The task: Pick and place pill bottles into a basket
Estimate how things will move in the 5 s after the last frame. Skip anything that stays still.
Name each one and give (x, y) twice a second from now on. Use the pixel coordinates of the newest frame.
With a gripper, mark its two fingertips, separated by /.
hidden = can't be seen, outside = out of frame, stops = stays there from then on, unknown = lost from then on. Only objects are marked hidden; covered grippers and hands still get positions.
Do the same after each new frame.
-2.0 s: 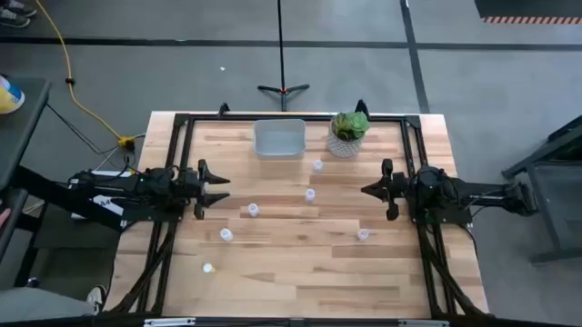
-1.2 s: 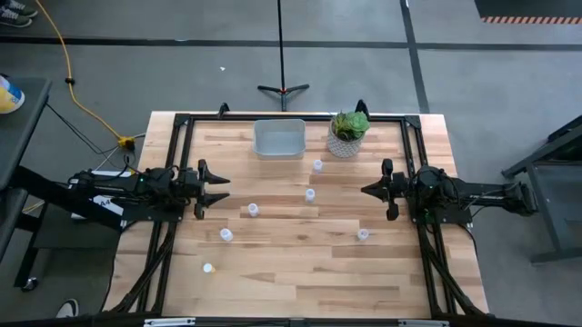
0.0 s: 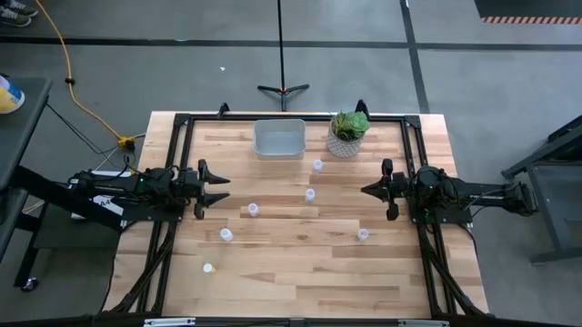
robot's right gripper: (361, 190)/(361, 190) (361, 190)/(361, 190) (361, 181)/(361, 181) (363, 173)/(363, 173) (367, 171)/(367, 171) (369, 154)/(368, 152) (332, 162)/(337, 150) (313, 173)/(321, 160) (312, 168)/(322, 158) (312, 168)/(322, 158) (311, 169)/(318, 161)

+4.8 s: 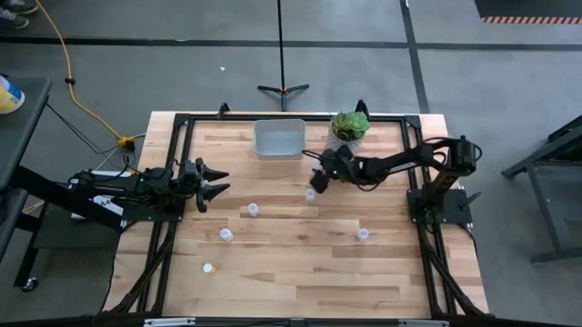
white pill bottle: (317, 166) (316, 166) (303, 158) (289, 139) (288, 142) (287, 144) hidden (288, 146) stops
robot's right gripper: (312, 170)/(320, 161) (312, 167)/(317, 162) (296, 157)/(301, 152) (283, 141)/(288, 135) (282, 145)/(287, 139) (281, 146)/(288, 139) (269, 144)/(274, 134) (302, 192)/(302, 182) (305, 197)/(304, 185) (309, 200)/(308, 189) (293, 189)/(293, 182)

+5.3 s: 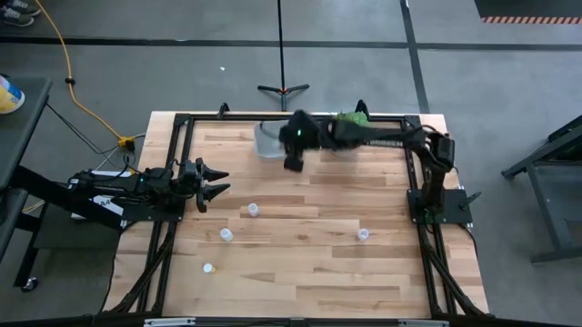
robot's right gripper: (281, 146)/(282, 139) (299, 137)/(301, 131) (297, 146)/(299, 140) (297, 150)/(299, 144) (297, 149)/(300, 139) (285, 145)/(287, 137) (330, 206)/(330, 196) (347, 233)/(347, 218) (369, 241)/(367, 226) (365, 242)/(364, 226) (363, 239)/(363, 231)

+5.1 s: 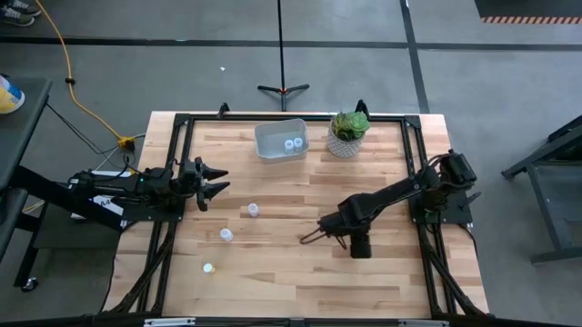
robot's right gripper: (359, 239)/(359, 232) (280, 168)/(282, 161) (283, 135)/(285, 129) (295, 149)/(297, 142) (296, 148)/(296, 141) (297, 151)/(297, 145) (304, 150)/(304, 143) (303, 152)/(303, 143) (297, 152)/(298, 144) (259, 154)/(259, 149) (281, 175)/(281, 175)

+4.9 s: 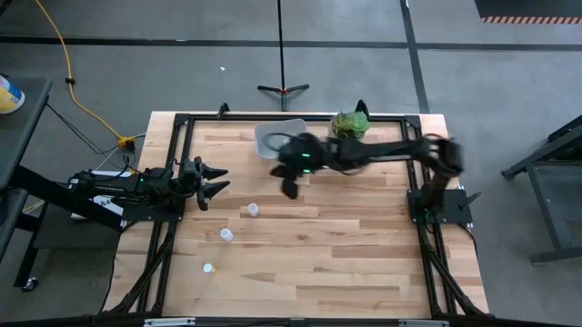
white pill bottle: (254, 210) (254, 210) (254, 210) (254, 210) (254, 210) (254, 210) (254, 210) (254, 210) (260, 200) (268, 186) hidden
robot's left gripper: (227, 171)/(229, 182) (227, 170)/(229, 181) (225, 166)/(229, 176) (225, 165)/(227, 171) (236, 173)/(237, 185) (256, 195)/(257, 209) (256, 200)/(257, 214) (254, 204)/(255, 217) (259, 204)/(260, 213) (272, 152)/(277, 159) (267, 133)/(273, 138)
robot's right gripper: (269, 174)/(269, 173) (337, 168)/(337, 168) (364, 176)/(364, 176) (365, 171)/(365, 171) stops

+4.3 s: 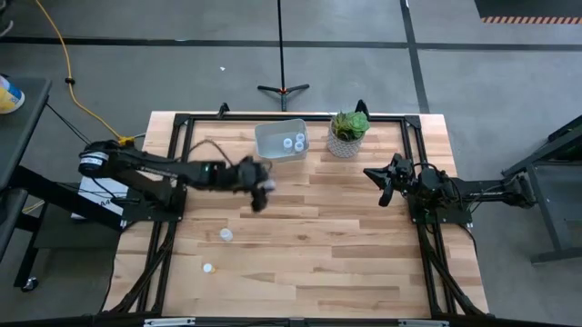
white pill bottle: (268, 186) hidden hidden hidden hidden (272, 146) (272, 146) (272, 146) (272, 146) (272, 146) hidden
white pill bottle: (226, 235) (226, 235) (226, 235) (226, 235) (226, 235) (226, 235) hidden hidden hidden hidden (274, 163)
robot's left gripper: (272, 179)/(275, 187) (263, 133)/(269, 139) (269, 139)/(275, 145) (269, 139)/(278, 148) (278, 148)/(284, 160) (245, 197)/(244, 213) (234, 225)/(231, 242) (229, 226)/(227, 242) (231, 227)/(228, 242) (230, 229)/(228, 239) (262, 178)/(265, 188)

